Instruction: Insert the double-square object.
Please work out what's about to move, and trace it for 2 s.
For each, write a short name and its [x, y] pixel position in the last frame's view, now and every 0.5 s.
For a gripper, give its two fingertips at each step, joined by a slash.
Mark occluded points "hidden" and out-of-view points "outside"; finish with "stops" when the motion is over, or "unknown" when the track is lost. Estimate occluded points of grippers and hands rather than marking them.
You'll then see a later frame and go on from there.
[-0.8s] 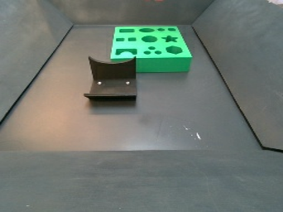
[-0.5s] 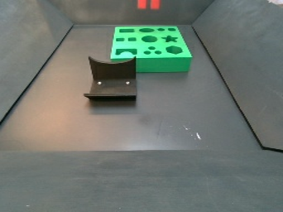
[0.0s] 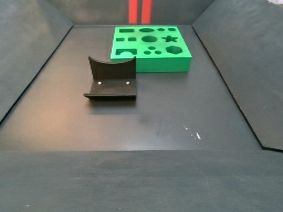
red double-square peg: [141, 2] [128, 9] [123, 14] [130, 18] [126, 27]
robot gripper: outside outside [111, 2]/[137, 4] [118, 7]/[144, 9] [113, 16]/[138, 18]

